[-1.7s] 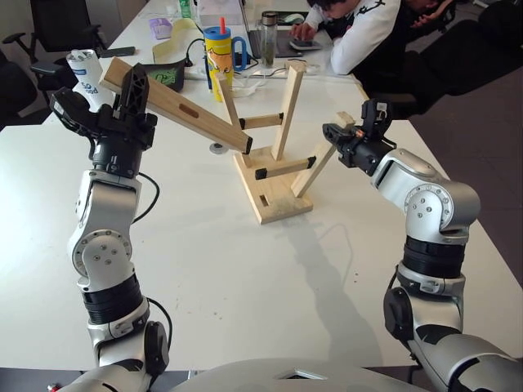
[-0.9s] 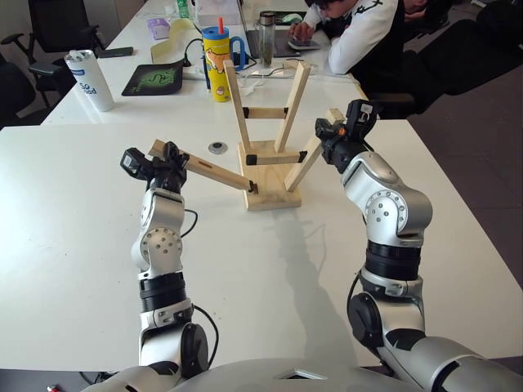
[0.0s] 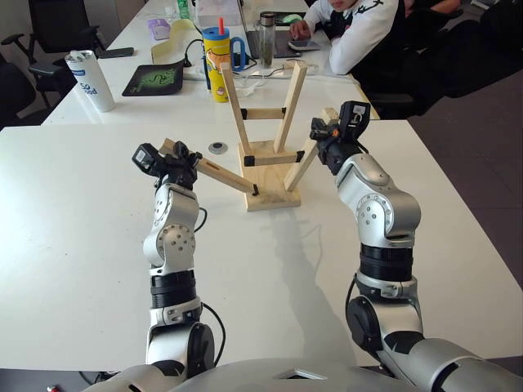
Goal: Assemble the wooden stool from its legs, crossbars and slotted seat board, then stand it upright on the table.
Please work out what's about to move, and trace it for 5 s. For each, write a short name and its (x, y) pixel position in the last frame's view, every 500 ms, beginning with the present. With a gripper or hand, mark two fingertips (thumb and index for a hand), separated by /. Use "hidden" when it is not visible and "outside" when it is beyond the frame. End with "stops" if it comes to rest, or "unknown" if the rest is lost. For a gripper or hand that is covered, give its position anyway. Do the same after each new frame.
wooden stool leg: (209, 167) (219, 161) (227, 157) (235, 153) (238, 152) (239, 151) (244, 149) stops
left gripper: (175, 149)/(180, 141) (186, 136)/(195, 129) (197, 129)/(208, 123) (213, 122)/(225, 118) (221, 120)/(234, 117) (224, 119)/(238, 117) (230, 112)/(244, 111) (233, 108)/(247, 107) (232, 111)/(247, 110) (233, 122)/(252, 122) (237, 140)/(260, 139)
human hand on the left: (300, 37)/(291, 36) (299, 39)/(290, 37) (298, 39)/(289, 38) (299, 39)/(290, 37) (301, 37)/(292, 36) (304, 37)/(294, 35) (304, 37)/(294, 36) (306, 38)/(297, 36) (309, 38)/(299, 36) stops

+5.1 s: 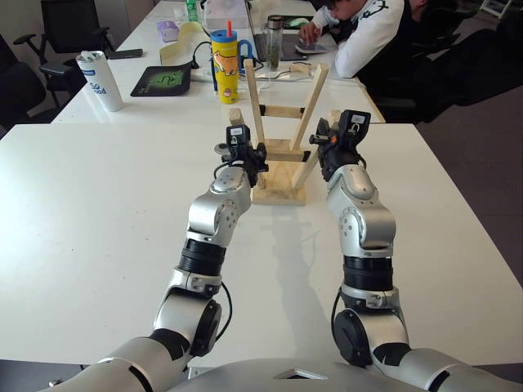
wooden stool leg: (248, 149) (249, 150) (247, 151) (238, 140) (231, 149) (225, 154) (228, 155) (238, 155) (241, 155) (233, 160) (195, 158)
wooden stool assembly with slotted seat: (283, 145) (282, 144) (278, 144) (272, 141) (266, 144) (261, 147) (263, 147) (270, 147) (271, 147) (267, 150) (244, 163)
left gripper: (238, 144)/(261, 143) (240, 146)/(263, 145) (237, 148)/(262, 146) (224, 137)/(250, 134) (213, 136)/(239, 133) (194, 99)/(223, 95) (180, 62)/(213, 59) (179, 102)/(210, 101) (154, 112)/(185, 111) (125, 91)/(156, 89) (80, 86)/(111, 82)
right gripper: (321, 118)/(338, 122) (317, 122)/(337, 125) (311, 121)/(332, 123) (304, 105)/(327, 107) (299, 105)/(322, 107) (302, 63)/(327, 64) (292, 40)/(315, 35) (270, 95)/(287, 85) (301, 82)/(319, 75) (348, 66)/(368, 60) (351, 26)/(376, 23)
human hand on the left: (310, 42)/(300, 40) (309, 38)/(298, 37) (306, 38)/(295, 38) (303, 38)/(293, 37) (308, 38)/(298, 36) (311, 38)/(301, 36) outside (308, 39)/(298, 37) (303, 37)/(294, 35) (298, 36)/(289, 34) (302, 38)/(292, 36)

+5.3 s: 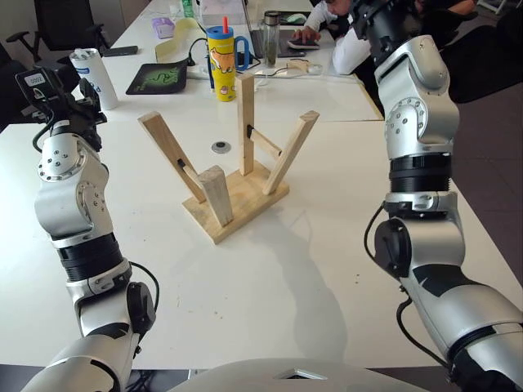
wooden stool leg: (172, 157) (166, 155) (172, 154) (175, 154) (186, 154) (196, 153) (195, 152) (199, 152) (208, 151) (211, 169) (212, 177)
wooden stool assembly with slotted seat: (230, 171) (222, 179) (217, 185) (215, 187) (231, 185) (246, 181) (246, 178) (246, 170) (245, 157) (247, 165) (248, 169)
left gripper: (53, 83)/(84, 78) (60, 81)/(91, 77) (70, 133)/(99, 130) (118, 195)/(134, 193) (174, 232)/(180, 229) (188, 233)/(194, 230) (189, 235)/(195, 233) (187, 223)/(193, 220) (182, 201)/(188, 198) (181, 191)/(187, 188) (182, 201)/(188, 199)
right gripper: (353, 2)/(380, 0) (297, 141)/(303, 123) (300, 169)/(304, 158) (303, 194)/(306, 190) (299, 223)/(301, 220) (299, 221)/(302, 218) (300, 218)/(303, 214) (301, 203)/(304, 199) (303, 180)/(306, 176) (307, 175)/(311, 172) (306, 187)/(311, 184)

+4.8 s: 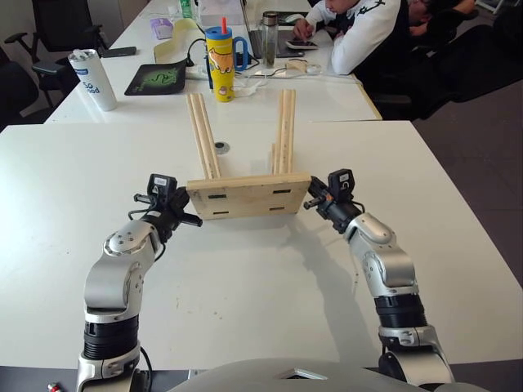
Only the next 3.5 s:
wooden stool leg: (212, 177) (212, 177) (212, 177) hidden (215, 160) (211, 174) stops
wooden stool assembly with slotted seat: (248, 169) (248, 169) (248, 169) (255, 128) (251, 118) (250, 139) stops
left gripper: (181, 189)/(187, 187) (184, 218)/(190, 216) (192, 216)/(198, 215) (184, 158)/(190, 156) (178, 134)/(184, 132) (174, 126)/(180, 123) (170, 178)/(176, 176) (163, 207)/(169, 207)
right gripper: (308, 180)/(312, 176) (304, 199)/(308, 196) (301, 204)/(305, 201) (311, 166)/(315, 163) (321, 122)/(325, 119) (317, 122)/(322, 118) (307, 173)/(311, 171) (323, 197)/(327, 195)

